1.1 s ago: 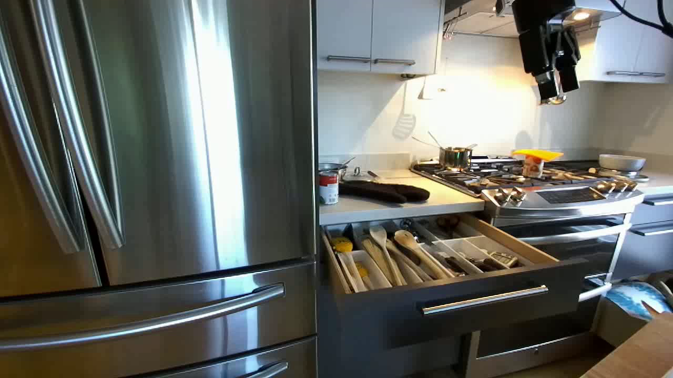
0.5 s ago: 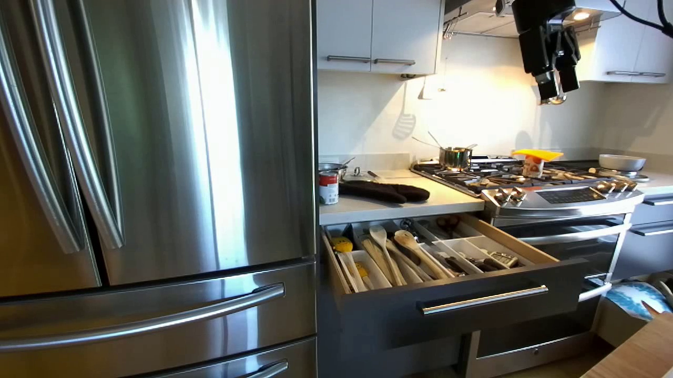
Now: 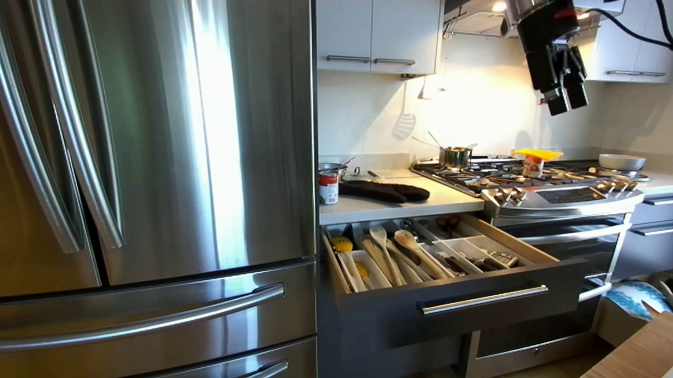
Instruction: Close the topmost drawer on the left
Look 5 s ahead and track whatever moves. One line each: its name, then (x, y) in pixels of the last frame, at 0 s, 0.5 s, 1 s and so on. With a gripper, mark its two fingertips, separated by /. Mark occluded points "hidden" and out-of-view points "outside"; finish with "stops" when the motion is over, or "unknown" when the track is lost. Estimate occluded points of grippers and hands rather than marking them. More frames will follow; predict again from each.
dark gray utensil drawer: (449, 279) (449, 279) (449, 279) (449, 279) (449, 279) (449, 279) (449, 279) (448, 278) (442, 274) (432, 265) (423, 258)
gripper: (580, 107)/(561, 113) (585, 163)/(567, 173) (579, 214)/(556, 223) (586, 245)/(559, 253) (586, 246)/(558, 254) (579, 259)/(551, 266) (564, 270)/(534, 275) (552, 276)/(523, 281) (536, 269)/(509, 274) (517, 254)/(491, 258) (501, 243)/(476, 246)

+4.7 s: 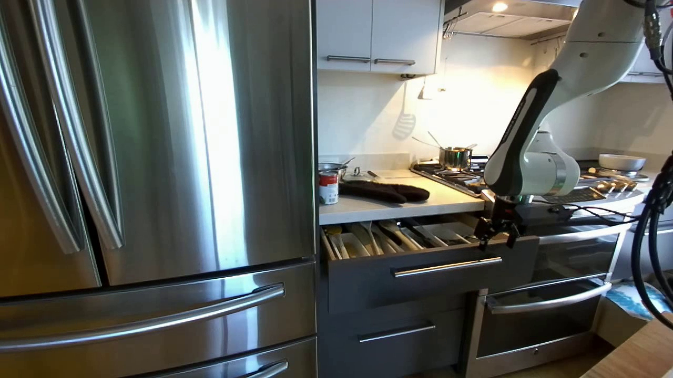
dark gray utensil drawer: (427, 261) (419, 255) (413, 250) (410, 247) (407, 245) (406, 243) (404, 242) (402, 240) stops
gripper: (507, 248)/(482, 251) (497, 241)/(473, 244) (493, 237)/(469, 239) (490, 230)/(466, 232) (486, 228)/(462, 230) (484, 227)/(461, 229) (476, 225)/(454, 227) (467, 220)/(445, 221) (465, 222)/(444, 222) (474, 218)/(451, 217) (482, 222)/(458, 220)

